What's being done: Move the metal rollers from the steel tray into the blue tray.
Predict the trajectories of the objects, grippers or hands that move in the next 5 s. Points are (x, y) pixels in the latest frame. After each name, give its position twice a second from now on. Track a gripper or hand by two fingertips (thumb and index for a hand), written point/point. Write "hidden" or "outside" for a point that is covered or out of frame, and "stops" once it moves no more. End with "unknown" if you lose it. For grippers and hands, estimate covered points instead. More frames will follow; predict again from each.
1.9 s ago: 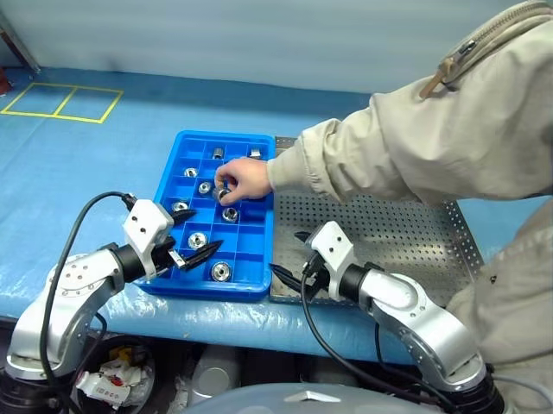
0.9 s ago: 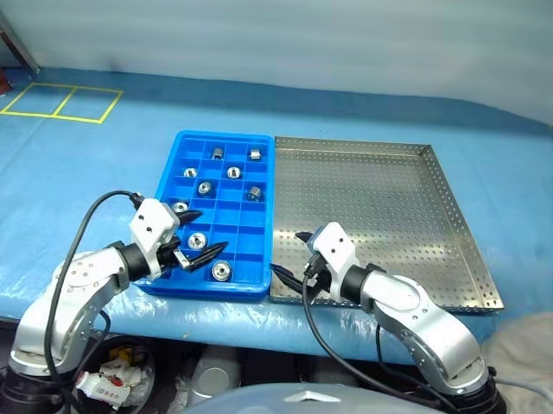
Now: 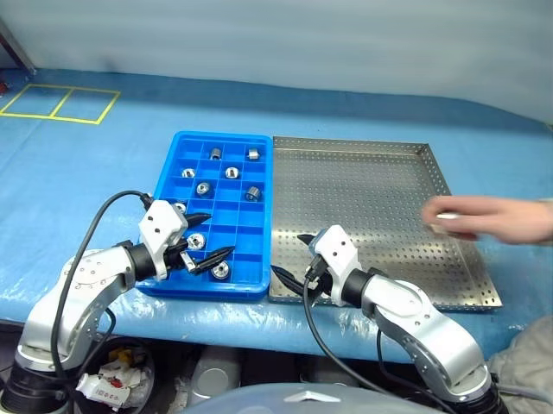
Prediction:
metal roller: (446, 223) (362, 228) (346, 229) (346, 229) hidden hidden (323, 225) (323, 225) (321, 224) (315, 223) (309, 222)
metal roller: hidden hidden (410, 254) (404, 262) (401, 264) (396, 260) (385, 250) (383, 248) (381, 248) (377, 247) (374, 245)
left gripper: (213, 216)/(235, 247) (213, 216)/(235, 247) (212, 216)/(235, 248) (212, 215)/(235, 247) (214, 202)/(238, 233) (227, 182)/(254, 210) (258, 168)/(286, 191) (269, 176)/(296, 201) (307, 197)/(331, 219) (315, 205)/(334, 223) (314, 209)/(328, 223)
right gripper: (270, 266)/(296, 236) (270, 266)/(296, 236) (270, 264)/(296, 234) (269, 262)/(295, 232) (277, 254)/(306, 227) (303, 240)/(337, 221) (343, 233)/(386, 226) (354, 234)/(399, 230) (345, 244)/(391, 239) stops
human right hand: (434, 224)/(423, 214) (501, 295)/(495, 269) (425, 274)/(416, 252) (413, 276)/(400, 247) outside outside outside outside outside outside outside

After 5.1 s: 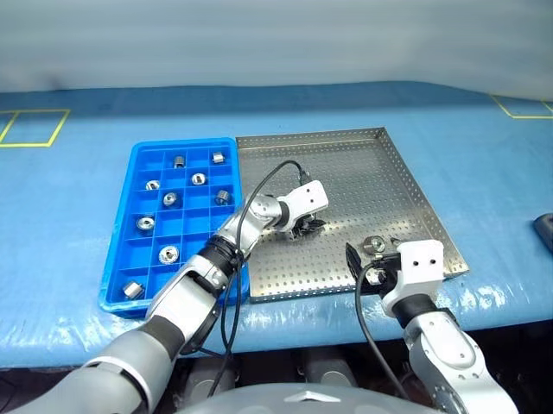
metal roller: (308, 222) (276, 168) (218, 189) hidden hidden (214, 214) (194, 221) (182, 225) (173, 230) (159, 236) (153, 240)
metal roller: (373, 245) hidden (397, 258) hidden hidden (387, 253) (367, 241) (357, 236) (348, 235) (334, 235) (348, 216)
left gripper: (314, 210)/(327, 223) (287, 154)/(302, 166) (216, 178)/(237, 185) (240, 182)/(264, 194) (277, 179)/(301, 200) (322, 183)/(345, 213) (347, 213)/(369, 242) (345, 222)/(362, 251) (350, 222)/(365, 250) (342, 223)/(354, 243) (356, 207)/(368, 226)
right gripper: (347, 242)/(391, 238) (313, 227)/(353, 215) (279, 226)/(314, 207) (296, 234)/(333, 217) (321, 242)/(361, 228) (352, 253)/(397, 245) (370, 269)/(418, 268) (370, 270)/(420, 270) (370, 269)/(421, 271) (373, 273)/(424, 276) (364, 262)/(415, 262)

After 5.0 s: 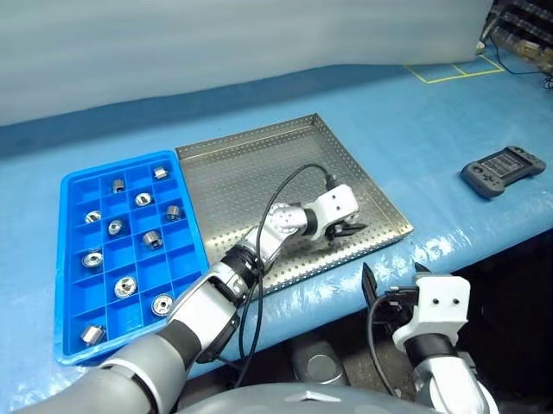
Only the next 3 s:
metal roller: (153, 240) (188, 223) hidden hidden hidden hidden (223, 212)
metal roller: (348, 216) (316, 171) (241, 197) (231, 216) (239, 233) (246, 243) (247, 243)
left gripper: (356, 207)/(368, 226) (327, 158)/(341, 175) (243, 185)/(259, 197) (232, 206)/(249, 216) (239, 214)/(257, 228) (238, 204)/(266, 226) (225, 193)/(251, 221)
right gripper: (364, 262)/(415, 262) (315, 230)/(357, 215) (270, 232)/(303, 209) (268, 236)/(300, 212) (270, 239)/(302, 216) (279, 240)/(311, 218) (304, 251)/(337, 229)

